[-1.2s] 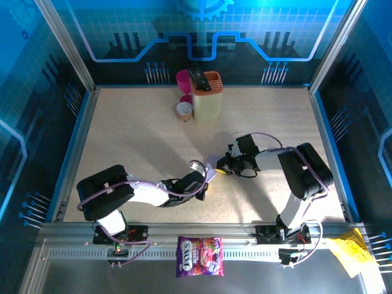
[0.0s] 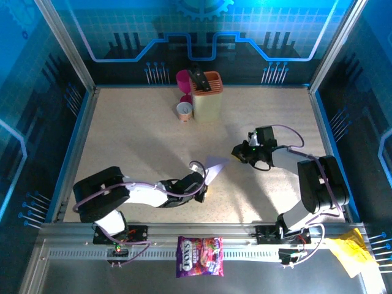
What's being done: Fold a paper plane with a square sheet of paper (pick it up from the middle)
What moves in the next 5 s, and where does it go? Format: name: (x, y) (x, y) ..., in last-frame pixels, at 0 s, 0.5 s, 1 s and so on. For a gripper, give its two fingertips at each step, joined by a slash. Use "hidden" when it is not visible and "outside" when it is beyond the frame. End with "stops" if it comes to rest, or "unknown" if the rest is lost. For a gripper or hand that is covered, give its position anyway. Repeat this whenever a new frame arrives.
folded lavender paper: (209, 171) (204, 177) (200, 178) (198, 178) (200, 178) (201, 180) (203, 183) (201, 176) (195, 173) (194, 178) (194, 179)
robot's left gripper: (205, 187)/(205, 187) (194, 173)/(201, 174) (189, 175)/(195, 176) (186, 174)/(195, 175) (185, 180)/(194, 181) (195, 181)/(199, 181) (202, 188)/(202, 188) (198, 171)/(198, 171) (191, 172)/(191, 172) (187, 175)/(196, 178) (187, 178)/(196, 181)
robot's right gripper: (232, 154)/(233, 155) (229, 171)/(229, 171) (223, 176)/(223, 176) (221, 175)/(221, 175) (221, 175)/(221, 175) (220, 175)/(220, 175) (220, 175)/(220, 175) (219, 167)/(223, 169) (221, 172)/(226, 174) stops

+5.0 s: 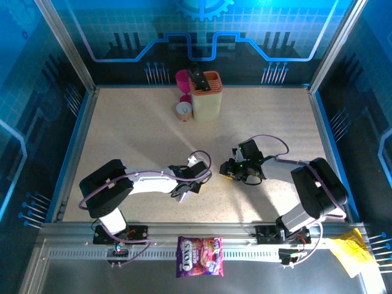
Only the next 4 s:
robot's left gripper: (187, 178)/(196, 181) (188, 178)/(198, 181) (187, 178)/(199, 181) (188, 178)/(200, 181) (191, 172)/(203, 175) (186, 160)/(203, 164) (137, 132)/(161, 129) (107, 142)/(129, 136) (122, 140)/(143, 137)
robot's right gripper: (220, 173)/(224, 175) (220, 173)/(224, 175) (220, 173)/(224, 175) (220, 173)/(224, 175) (220, 174)/(224, 176) (219, 172)/(224, 175) (250, 126)/(269, 134) (264, 143)/(286, 144) (255, 143)/(275, 141)

